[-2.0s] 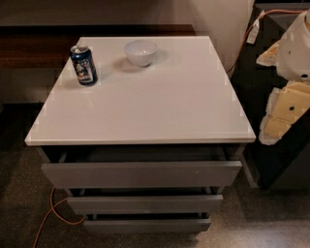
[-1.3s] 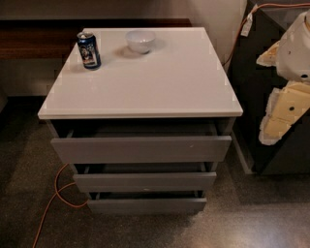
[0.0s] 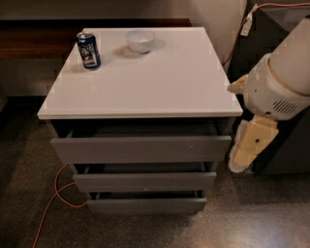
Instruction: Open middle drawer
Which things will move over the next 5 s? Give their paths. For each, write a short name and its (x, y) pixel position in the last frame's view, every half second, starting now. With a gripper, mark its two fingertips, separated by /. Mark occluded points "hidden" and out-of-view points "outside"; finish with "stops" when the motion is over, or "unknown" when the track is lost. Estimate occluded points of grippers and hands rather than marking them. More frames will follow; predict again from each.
robot gripper: (228, 88)/(233, 170) (198, 124)/(201, 202) (173, 145)/(176, 221) (161, 158)/(165, 229) (156, 164)/(162, 231) (156, 167)/(162, 230) (159, 165)/(165, 226) (161, 164)/(166, 221) (161, 164)/(167, 216) (161, 163)/(167, 211) (161, 163)/(166, 207)

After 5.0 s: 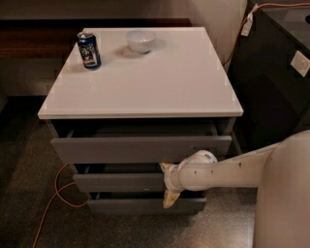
robot gripper: (161, 163)/(166, 207) (162, 163)/(166, 206) (164, 165)/(166, 200) (165, 169)/(166, 193) (166, 173)/(167, 186) (166, 174)/(165, 188) stops

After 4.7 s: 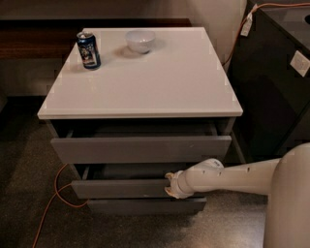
gray drawer: (145, 181) (145, 181) (145, 181) (145, 182) (145, 182) (145, 183) (145, 185) (144, 186) (144, 187) (144, 188) (144, 190)
robot gripper: (166, 175)/(165, 188) (166, 175)/(165, 190) (166, 174)/(166, 204) (167, 172)/(168, 220) (167, 173)/(167, 215) (167, 177)/(165, 201) (167, 181)/(166, 197) (167, 182)/(166, 198) (166, 185)/(165, 200) (165, 188)/(164, 203) (164, 189)/(164, 206)

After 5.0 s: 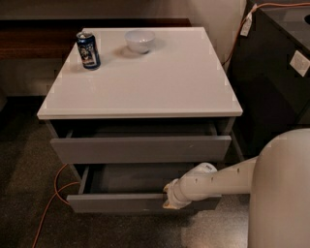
robot gripper: (164, 189)/(164, 206) (158, 191)/(159, 222) (153, 192)/(155, 238) (149, 194)/(150, 246) (146, 194)/(145, 246) (146, 196)/(143, 235) (153, 198)/(152, 201) (157, 189)/(156, 192) (158, 186)/(158, 189) stops

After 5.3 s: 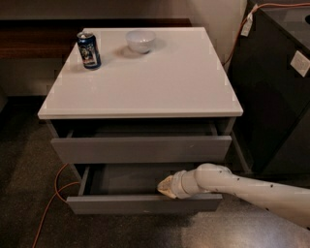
gray drawer: (144, 190) (144, 191) (144, 191) (144, 193) (144, 194) (144, 196) (144, 196) (144, 196) (144, 197) (144, 198) (144, 202)
robot gripper: (158, 186)/(158, 189) (157, 188)/(157, 190) (156, 188)/(156, 191) (156, 190)/(156, 193) (154, 192)/(154, 195) (152, 194)/(152, 197) (153, 193)/(153, 196) (153, 193)/(153, 196) (152, 195)/(152, 198) (151, 197)/(151, 201) (146, 204)/(146, 208)

